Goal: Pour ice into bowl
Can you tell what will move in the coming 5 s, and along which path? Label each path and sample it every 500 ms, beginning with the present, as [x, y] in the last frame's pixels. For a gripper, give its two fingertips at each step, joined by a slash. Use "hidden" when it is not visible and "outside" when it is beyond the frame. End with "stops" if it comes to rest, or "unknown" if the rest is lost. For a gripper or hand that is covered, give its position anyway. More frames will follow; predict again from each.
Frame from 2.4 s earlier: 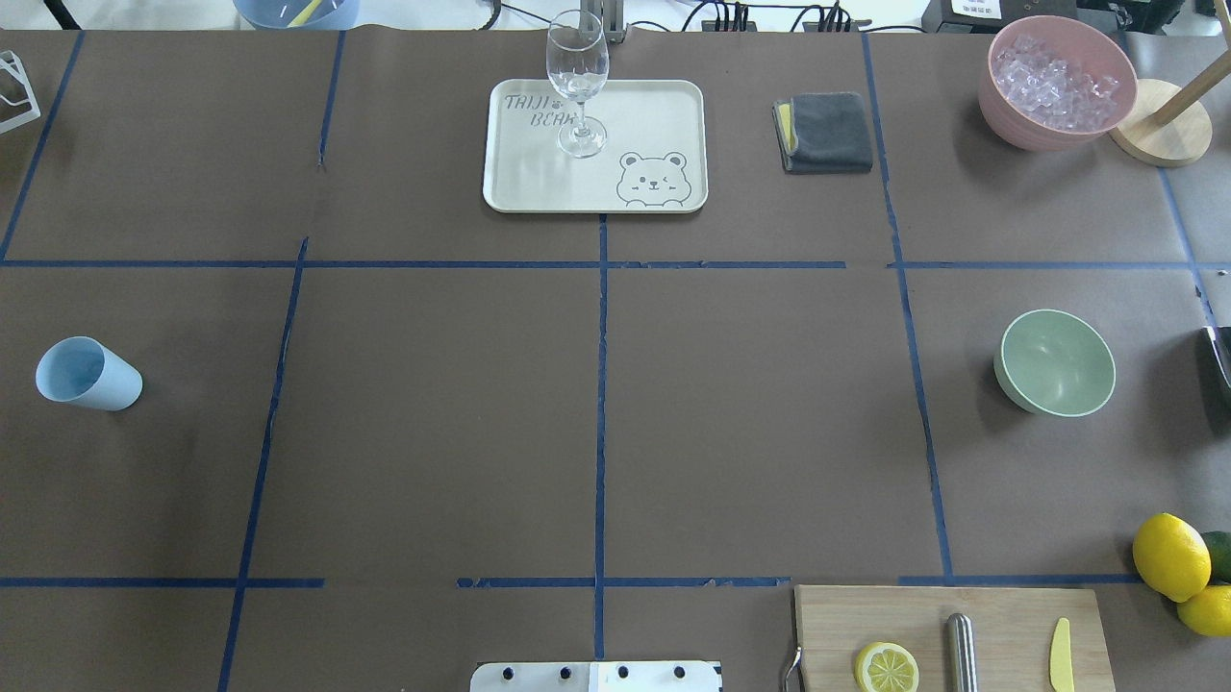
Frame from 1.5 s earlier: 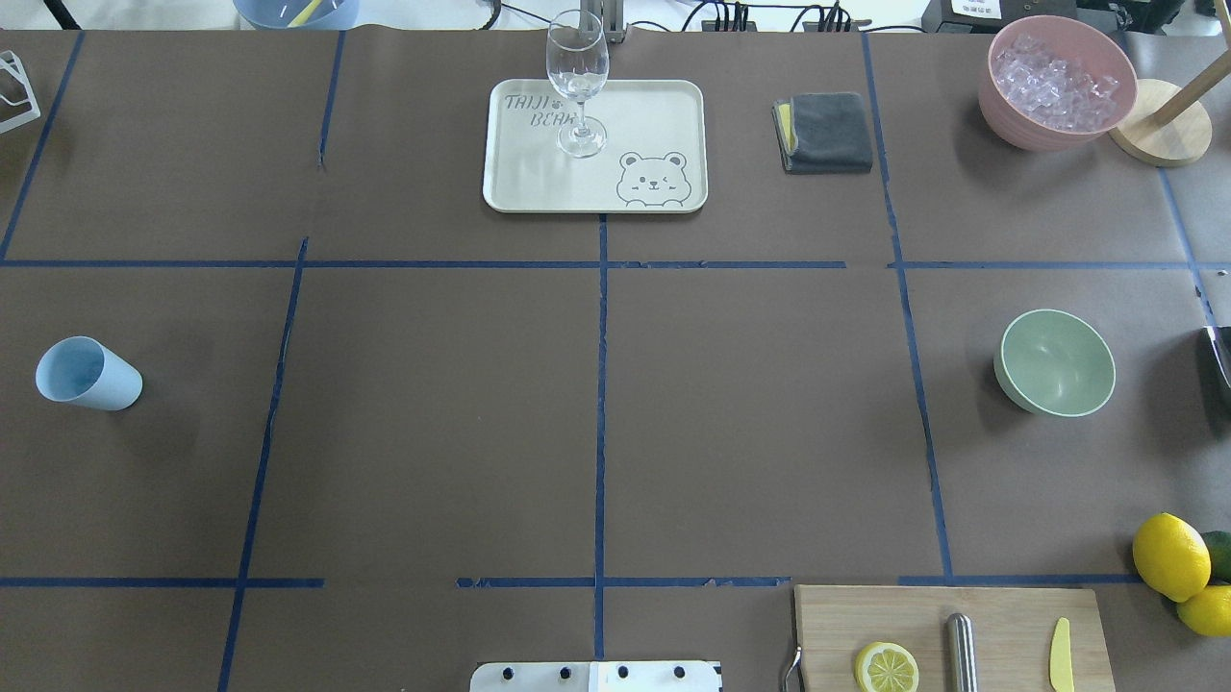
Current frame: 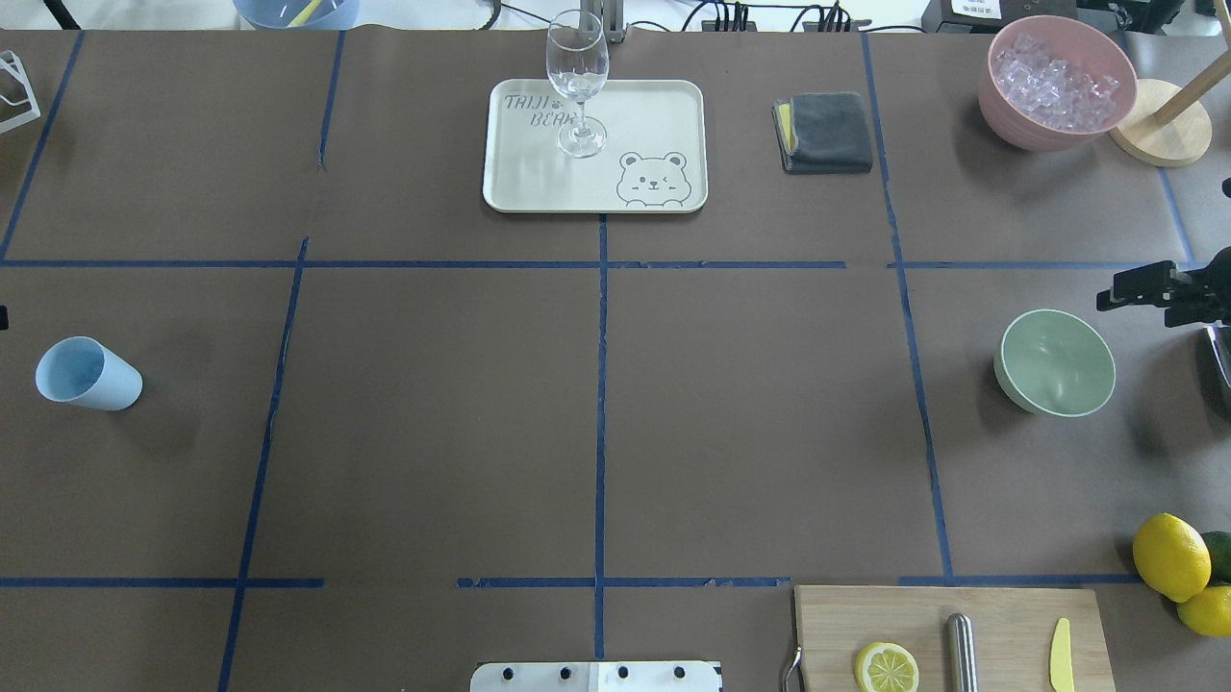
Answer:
green bowl: [1054, 363] [1054, 363] [1054, 363] [1009, 344] [952, 319] [864, 301] [731, 307] [653, 326] [611, 352] [592, 369] [587, 379]
robot's left gripper: outside/[4, 318] outside/[3, 342] outside/[44, 360] outside/[76, 378] [29, 437]/[111, 428] [16, 436]/[98, 431] [52, 419]/[129, 414] [47, 415]/[122, 410] [56, 408]/[130, 402] [48, 386]/[122, 379] [54, 372]/[127, 366]
robot's right gripper: [1101, 303]/[1165, 317] [1077, 348]/[1139, 361] [1075, 369]/[1114, 376] [1081, 372]/[1084, 373] [1038, 345]/[1041, 346] [905, 325]/[908, 326] [773, 329]/[776, 330] [708, 344]/[711, 346] [664, 372]/[667, 373] [646, 392]/[650, 393] [643, 400]/[646, 401]

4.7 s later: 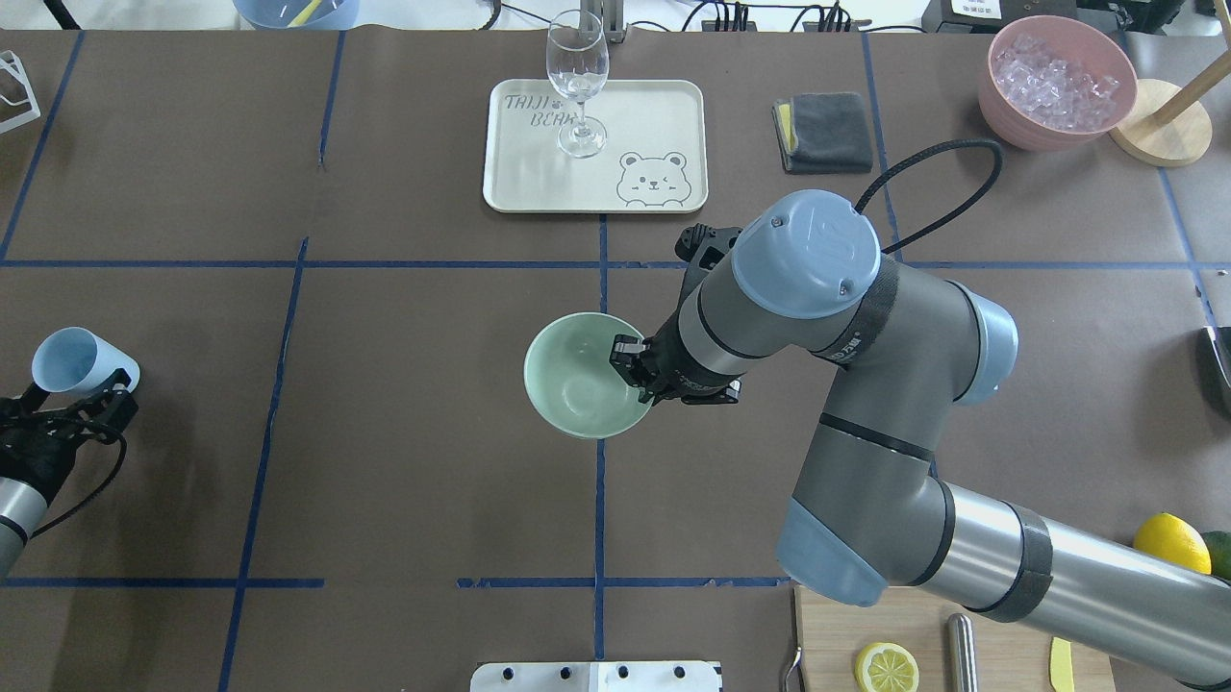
light blue cup: [85, 363] [83, 358] [89, 347] [90, 311] [89, 270] [91, 241] [143, 259] [231, 278] [330, 309] [333, 313] [322, 313]
green bowl: [589, 375] [585, 382] [560, 386] [517, 383] [470, 379] [439, 379] stops
ice cubes: hidden hidden hidden hidden hidden hidden hidden [237, 287] [331, 314] [334, 318] [338, 324]
robot's left gripper: [52, 380]/[126, 373] [64, 361]/[137, 355] [71, 335]/[139, 332] [61, 268]/[123, 275] [65, 232]/[129, 242] [80, 227]/[143, 238] [141, 246]/[203, 260] [244, 273]/[305, 288] [314, 292]/[376, 308] [307, 282]/[363, 308] [309, 279]/[347, 309]
robot's right gripper: [645, 395]/[648, 396] [641, 402]/[644, 403] [609, 406]/[612, 406] [574, 402]/[577, 403] [507, 387]/[510, 388] [482, 389]/[494, 393] [515, 339]/[585, 363] [619, 320]/[692, 342] [656, 314]/[728, 334] stops

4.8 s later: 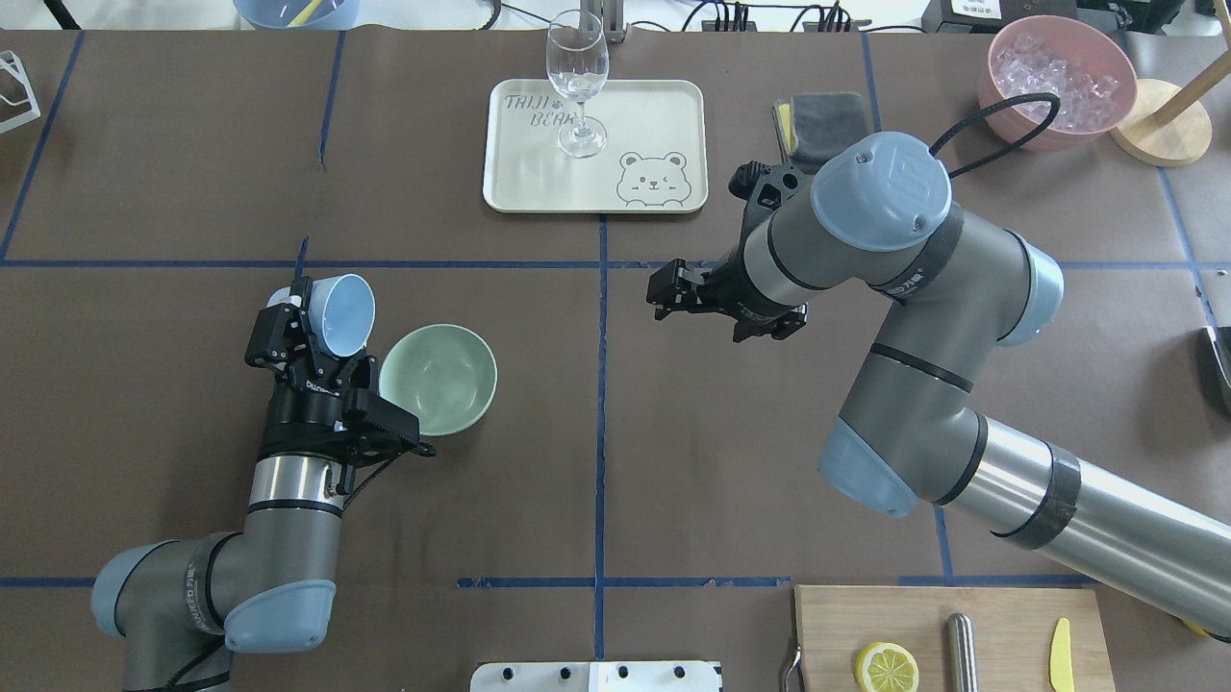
light blue cup: [325, 313] [316, 312] [308, 312] [304, 313] [304, 310] [310, 304] [344, 313] [354, 339] [287, 344] [206, 324] [140, 290]
ice cubes: [329, 319] [358, 334] [388, 349] [430, 378] [446, 390] stops
robot's left gripper: [308, 280]/[352, 309] [313, 279]/[336, 309] [317, 280]/[326, 309] [318, 281]/[321, 308] [318, 280]/[322, 307] [325, 266]/[332, 300] [357, 273]/[368, 317] [340, 297]/[376, 347] [264, 312]/[323, 352] [163, 292]/[229, 320] [130, 280]/[193, 298]
robot's right gripper: [660, 313]/[732, 333] [660, 312]/[732, 332] [660, 312]/[731, 332] [658, 311]/[729, 332] [657, 311]/[729, 332] [656, 313]/[728, 334] [654, 312]/[726, 333] [651, 313]/[723, 334] [638, 329]/[710, 349] [574, 353]/[646, 373] [506, 346]/[577, 368]

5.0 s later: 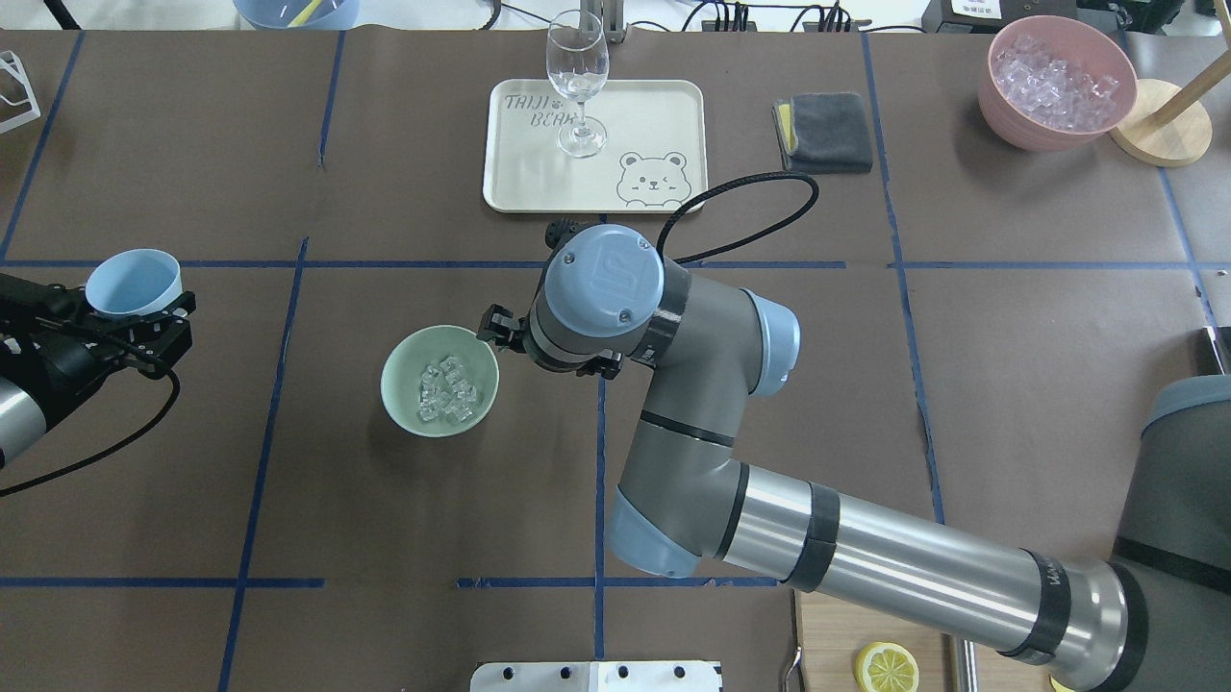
light blue cup: [140, 290] [114, 292] [97, 291] [79, 300] [51, 309] [51, 324] [73, 345] [82, 352] [89, 358] stops
green bowl: [439, 379] [439, 379] [439, 379] [433, 375] [417, 356] [473, 318] [573, 297] [616, 289] [648, 283] [663, 288] [700, 303]
ice cubes: [446, 390] [446, 390] [446, 390] [441, 387] [427, 371] [478, 334] [569, 316] [609, 308] [639, 302] [655, 309] [692, 324]
robot's left gripper: [131, 279]/[194, 298] [108, 281]/[166, 297] [92, 279]/[150, 293] [68, 300]/[120, 308] [42, 296]/[94, 298] [43, 321]/[94, 319] [67, 338]/[118, 336] [78, 341]/[126, 339] [60, 347]/[128, 344] [37, 341]/[109, 341] [35, 326]/[110, 332]
robot's right gripper: [507, 346]/[579, 368] [468, 362]/[540, 382] [464, 387]/[528, 403] [478, 393]/[495, 397] [472, 371]/[475, 372] [537, 338]/[540, 339] [632, 316]/[635, 318] [674, 304]/[677, 305] [704, 305]/[707, 306] [712, 308]/[715, 310] [770, 332]/[773, 333]

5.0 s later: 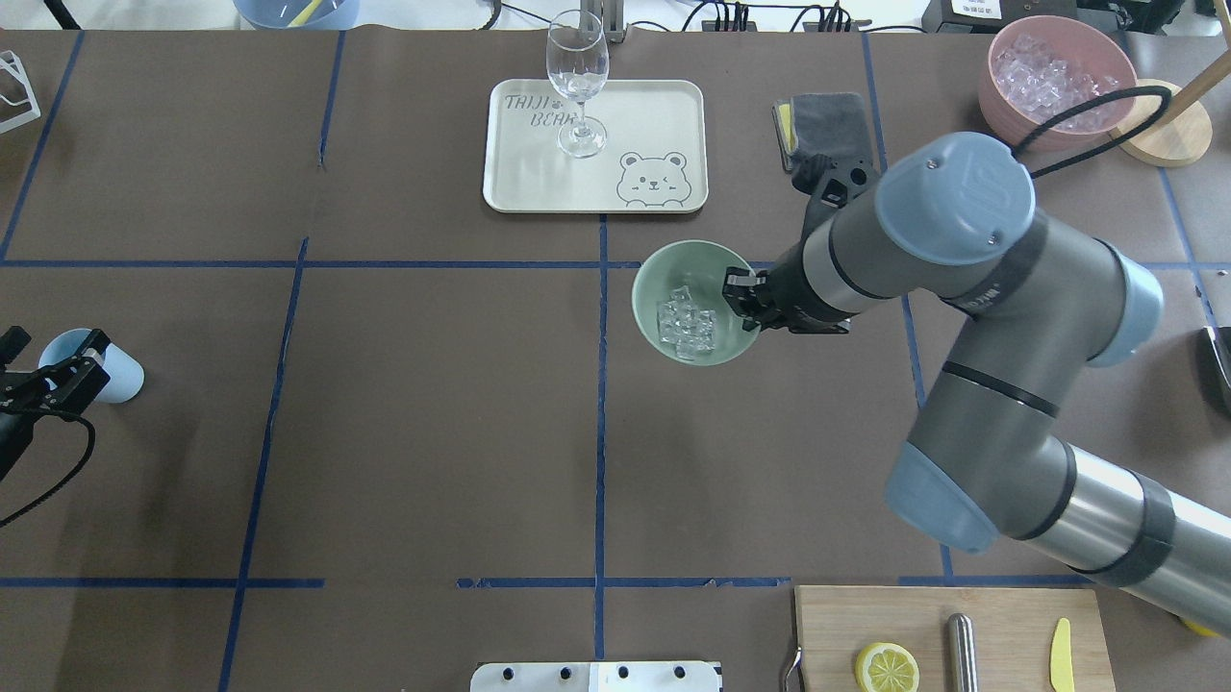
green bowl: [696, 302] [824, 330] [953, 359] [1038, 369] [1068, 363] stops
ice cubes: [689, 323] [811, 349] [934, 375] [1018, 386] [1048, 379] stops
robot's left gripper: [34, 327]/[109, 332] [19, 274]/[101, 292] outside/[61, 242] outside/[6, 221] outside outside outside outside outside outside outside
robot's right gripper: [766, 330]/[769, 331] [888, 365]/[891, 365] [1018, 381]/[1021, 381] [1088, 372]/[1091, 372] [1114, 360]/[1119, 360] [1154, 331]/[1214, 324] outside outside outside outside outside

